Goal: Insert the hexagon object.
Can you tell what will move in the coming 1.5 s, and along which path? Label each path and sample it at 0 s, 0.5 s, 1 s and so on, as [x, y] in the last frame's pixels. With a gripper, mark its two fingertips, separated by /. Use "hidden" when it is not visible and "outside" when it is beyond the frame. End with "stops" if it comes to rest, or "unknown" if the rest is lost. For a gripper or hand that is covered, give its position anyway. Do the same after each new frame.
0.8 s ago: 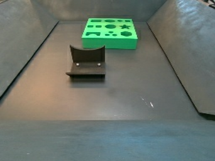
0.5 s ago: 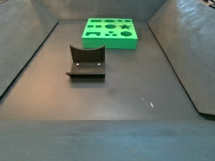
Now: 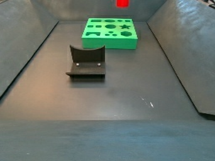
red hexagonal peg: [123, 1] [124, 12] [126, 20] [128, 25]
robot gripper: outside [118, 14]/[131, 15] [120, 19]/[133, 21] [122, 25]/[135, 26]

